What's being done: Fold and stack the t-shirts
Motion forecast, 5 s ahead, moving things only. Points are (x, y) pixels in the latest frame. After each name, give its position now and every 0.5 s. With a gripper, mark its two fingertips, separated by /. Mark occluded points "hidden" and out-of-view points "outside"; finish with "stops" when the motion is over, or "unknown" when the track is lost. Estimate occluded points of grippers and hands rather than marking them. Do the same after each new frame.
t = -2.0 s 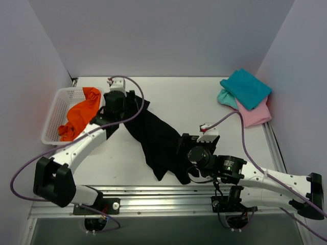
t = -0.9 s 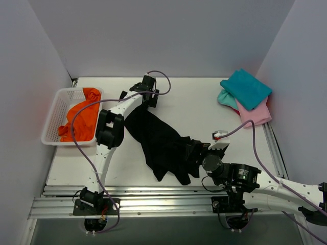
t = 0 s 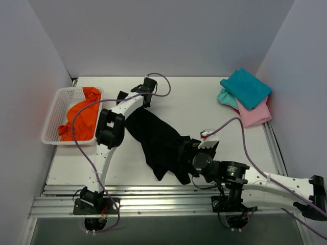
black t-shirt with blue star: (159, 141) (159, 141) (159, 141) (159, 141) (159, 141) (154, 138) (136, 134) (131, 136) (162, 138) (129, 135) (151, 123)
left gripper: (144, 105)/(149, 107) (137, 105)/(141, 106) (134, 106)/(139, 107) (134, 107)/(137, 107) (133, 107)/(136, 107) (123, 91)/(127, 92) (93, 81)/(97, 81) (81, 78)/(85, 79) (122, 80)/(125, 82) (94, 85)/(97, 87) (93, 70)/(97, 72)
right gripper: (179, 160)/(184, 142) (149, 175)/(158, 164) (141, 177)/(159, 173) (145, 174)/(160, 173) (154, 175)/(159, 174) (161, 172)/(166, 171) (201, 141)/(205, 139) (217, 125)/(220, 122) (165, 147)/(168, 143) (133, 128)/(136, 124) (211, 73)/(214, 70)

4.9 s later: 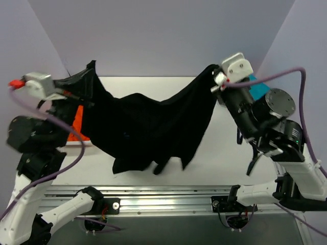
black t-shirt with blue star: (148, 122) (176, 124) (156, 105) (165, 120) (161, 125) (157, 126) (157, 126) (157, 126) (157, 125) (152, 120) (149, 116)
left gripper: (90, 69)/(94, 70) (118, 80)/(121, 82) (86, 79)/(90, 81) (110, 63)/(114, 65) (124, 70)/(135, 70) (119, 67)/(139, 65) (111, 70)/(130, 68) (120, 97)/(131, 95) (126, 97)/(133, 96) (122, 85)/(130, 84) (115, 77)/(130, 77)
right gripper: (212, 73)/(215, 70) (206, 70)/(209, 68) (251, 68)/(254, 65) (221, 57)/(224, 55) (209, 76)/(214, 76) (206, 69)/(225, 71) (195, 77)/(221, 81) (184, 104)/(203, 109) (180, 126)/(195, 131) (185, 129)/(197, 135) (185, 134)/(196, 142)

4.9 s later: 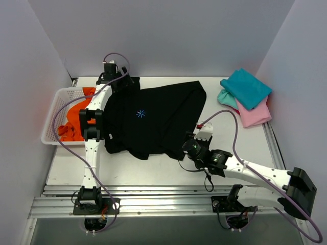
left gripper: (115, 78)/(130, 77) (110, 65)/(128, 77) (115, 83)/(129, 95) (117, 87)/(130, 100) (118, 88)/(131, 101) (122, 92)/(135, 105) (129, 111)/(140, 119) (136, 129)/(146, 134) (133, 132)/(143, 139) stops
right gripper: (186, 134)/(197, 141) (178, 140)/(188, 146) (177, 145)/(183, 150) (176, 147)/(181, 151) (175, 148)/(179, 150) (177, 146)/(180, 148) (178, 145)/(182, 148) (180, 145)/(183, 148) (180, 144)/(184, 148) (177, 143)/(184, 149) (173, 146)/(181, 152)

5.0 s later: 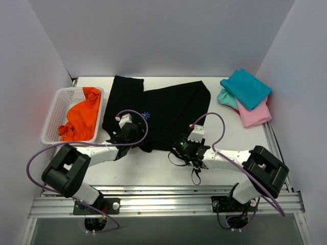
black t-shirt with blue star: (155, 115) (155, 115) (155, 115) (157, 116) (162, 118) (166, 123) (168, 127) (170, 130) (170, 129) (170, 127) (170, 118)
left gripper: (131, 132)/(142, 140) (132, 133)/(141, 139) (132, 133)/(141, 139) (133, 133)/(141, 139) (134, 133)/(143, 139) (131, 123)/(141, 131) (124, 99)/(135, 111) (123, 85)/(134, 100) (130, 90)/(139, 104) (126, 105)/(132, 105) (114, 98)/(119, 95)
right gripper: (173, 146)/(180, 153) (175, 149)/(178, 152) (175, 150)/(178, 152) (178, 150)/(181, 152) (184, 152)/(187, 154) (191, 157)/(194, 160) (197, 164)/(199, 169) (199, 154)/(203, 160) (198, 116)/(206, 119) (210, 105)/(214, 106) (210, 89)/(213, 91)

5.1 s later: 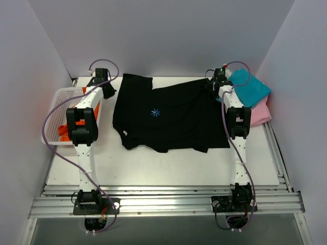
left gripper: (110, 95)/(115, 91) (115, 77)/(124, 90) (126, 136)/(137, 146) (127, 147)/(139, 156) (131, 139)/(138, 144) (131, 137)/(135, 140) (120, 132)/(124, 136) (124, 143)/(134, 151) (141, 147)/(154, 155) (153, 145)/(164, 151) (159, 145)/(168, 149)
right gripper: (209, 85)/(213, 86) (208, 83)/(216, 86) (198, 99)/(210, 104) (185, 111)/(200, 116) (185, 114)/(200, 119) (184, 114)/(199, 119) (183, 116)/(197, 121) (180, 118)/(194, 123) stops

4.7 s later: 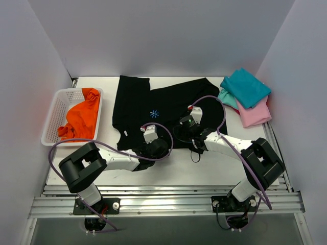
black t-shirt with blue star: (168, 116) (168, 116) (168, 116) (168, 116) (168, 116) (168, 116) (167, 118) (165, 122) (163, 126) (161, 131) (160, 134)
left gripper: (157, 144)/(168, 149) (160, 146)/(169, 150) (157, 149)/(169, 151) (154, 151)/(170, 152) (157, 150)/(168, 150) (160, 149)/(166, 149) (158, 153)/(162, 153) (155, 164)/(159, 164) (151, 177)/(155, 178) (149, 192)/(155, 193) (127, 162)/(140, 161)

